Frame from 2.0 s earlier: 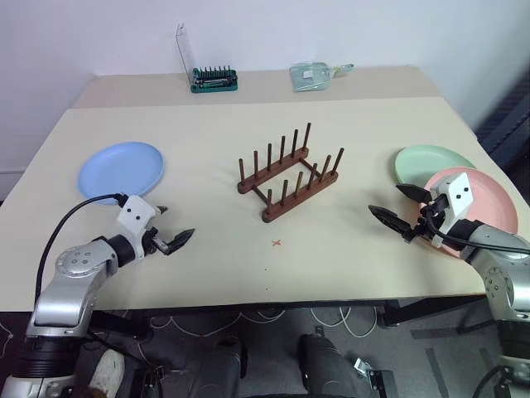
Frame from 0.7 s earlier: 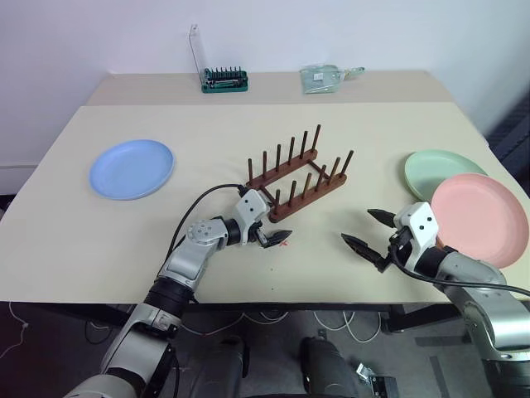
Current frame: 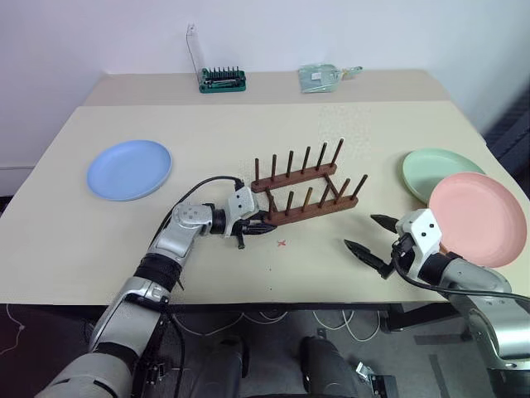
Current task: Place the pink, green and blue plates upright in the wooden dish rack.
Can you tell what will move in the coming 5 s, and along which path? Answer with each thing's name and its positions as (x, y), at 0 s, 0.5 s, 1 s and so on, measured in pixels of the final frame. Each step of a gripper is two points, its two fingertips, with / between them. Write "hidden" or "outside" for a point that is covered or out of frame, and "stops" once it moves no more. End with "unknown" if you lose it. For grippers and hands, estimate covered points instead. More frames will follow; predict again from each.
wooden dish rack: (307, 188) (295, 190) (298, 183) (302, 176) (304, 172) stops
pink plate: (477, 219) (460, 211) (465, 213) (469, 215) (471, 216) (470, 216) (470, 211) (415, 96) (348, 97) (352, 114) (354, 138)
green plate: (446, 177) (430, 172) (434, 173) (437, 175) (439, 176) (438, 175) (449, 168) (434, 176) (444, 181) (438, 178) (440, 179)
blue plate: (129, 170) (114, 177) (118, 175) (122, 173) (124, 172) (123, 172) (124, 172) (121, 173) (129, 170) stops
left gripper: (269, 214)/(277, 227) (238, 216)/(246, 236) (248, 210)/(254, 224) (257, 205)/(261, 212) (270, 209)/(272, 211) (309, 240)/(310, 243) (306, 240)/(306, 242) (306, 238)/(306, 240) (295, 229)/(296, 232) (291, 223)/(292, 226) (291, 224)/(292, 226)
right gripper: (370, 216)/(344, 240) (359, 224)/(345, 238) (352, 214)/(342, 224) (344, 204)/(338, 209) (357, 201)/(349, 206) (424, 216)/(395, 231) (432, 218)/(428, 221) (411, 130)/(393, 137) (350, 102)/(346, 104) (357, 107)/(353, 109) (371, 106)/(367, 109)

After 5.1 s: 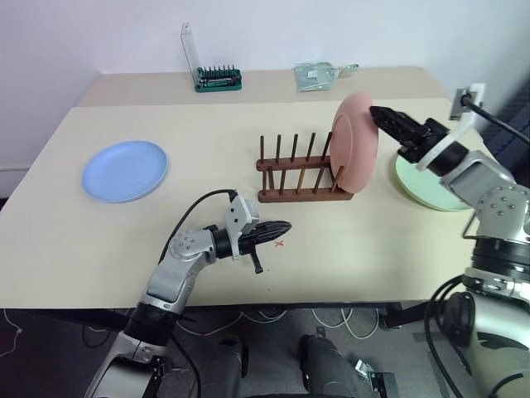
green plate: (440, 179) (440, 177) (446, 154) (446, 65) (328, 76) (316, 124) (314, 142) (314, 142) (317, 143) (313, 142) (312, 142)
blue plate: (125, 171) (124, 172) (123, 173) (120, 174) (125, 172) (122, 172) (122, 172) (123, 172) (127, 169) (113, 168) (116, 172)
left gripper: (291, 224)/(291, 226) (291, 223)/(292, 226) (292, 224)/(293, 227) (292, 225)/(293, 228) (294, 225)/(294, 227) (292, 224)/(293, 227) (290, 222)/(291, 224) (249, 201)/(245, 206) (88, 159)/(54, 172) (97, 179)/(92, 184) (99, 155)/(91, 165)
right gripper: (374, 106)/(369, 109) (411, 145)/(406, 147) (429, 167)/(423, 170) (430, 82)/(421, 85) (340, 72)/(333, 74) (321, 104)/(317, 105) (324, 94)/(314, 100) (348, 72)/(320, 100) (298, 114)/(282, 153) (298, 124)/(282, 162) (298, 127)/(282, 164)

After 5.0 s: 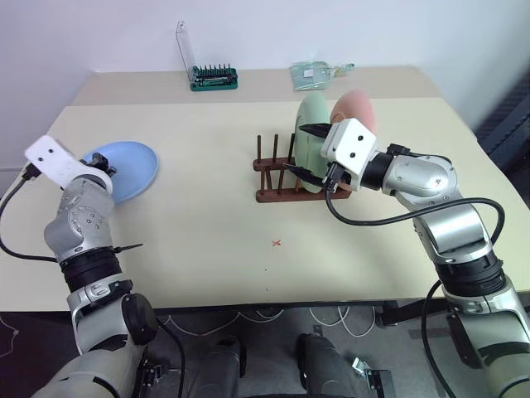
blue plate: (116, 172) (117, 171) (119, 175) (204, 97) (246, 87) (249, 86) (242, 78) (237, 71) (261, 118) (265, 134) (267, 143)
left gripper: (99, 155)/(91, 165) (95, 181)/(84, 186) (90, 194)/(85, 197) (157, 97)/(153, 99) (195, 80)/(190, 82) (197, 78)/(192, 80) (164, 63)/(140, 80) (170, 167)/(200, 182) (198, 186)/(224, 203) (202, 189)/(228, 207) (207, 191)/(233, 208)
right gripper: (298, 127)/(282, 164) (292, 124)/(278, 163) (291, 119)/(277, 159) (261, 125)/(251, 165) (248, 128)/(250, 162) (248, 143)/(252, 152) (241, 125)/(242, 133) (233, 88)/(225, 91) (254, 110)/(249, 112) (266, 113)/(251, 114) (277, 109)/(246, 110)

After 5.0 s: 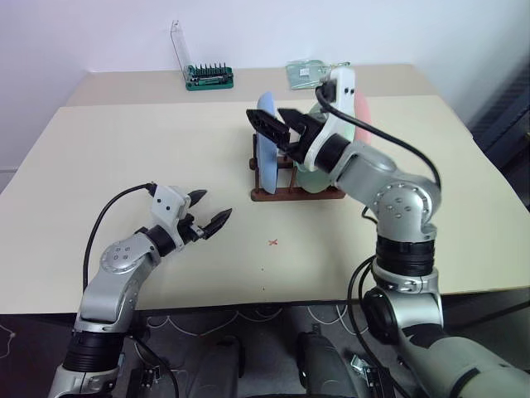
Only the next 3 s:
green plate: (322, 144) (326, 143) (326, 143) (323, 142) (315, 142) (312, 142) (310, 143)
left gripper: (207, 191)/(233, 208) (221, 195)/(244, 216) (240, 203)/(260, 228) (242, 202)/(262, 228) (230, 200)/(250, 224) (199, 197)/(222, 217) (181, 195)/(205, 213)
right gripper: (277, 109)/(246, 110) (309, 113)/(288, 123) (352, 156)/(349, 160) (343, 164)/(341, 167) (350, 169)/(348, 172) (391, 184)/(389, 188) (417, 193)/(414, 197)

